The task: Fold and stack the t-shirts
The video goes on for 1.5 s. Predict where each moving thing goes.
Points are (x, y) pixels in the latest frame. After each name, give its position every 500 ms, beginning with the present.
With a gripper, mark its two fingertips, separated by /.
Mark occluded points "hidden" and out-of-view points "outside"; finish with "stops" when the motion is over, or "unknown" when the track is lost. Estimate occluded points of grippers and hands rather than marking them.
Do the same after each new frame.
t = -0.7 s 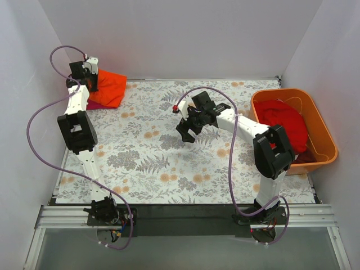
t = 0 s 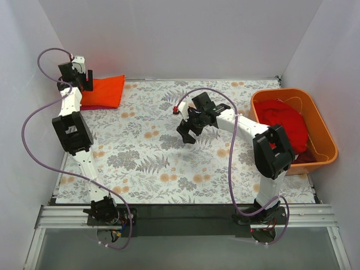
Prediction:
left gripper: (91, 90)/(91, 71) (98, 86)/(93, 66) (111, 94)/(105, 75) (141, 116)/(138, 95)
right gripper: (186, 142)/(195, 142) (188, 143)/(197, 143) (193, 137)/(202, 137) (210, 130)/(220, 134)

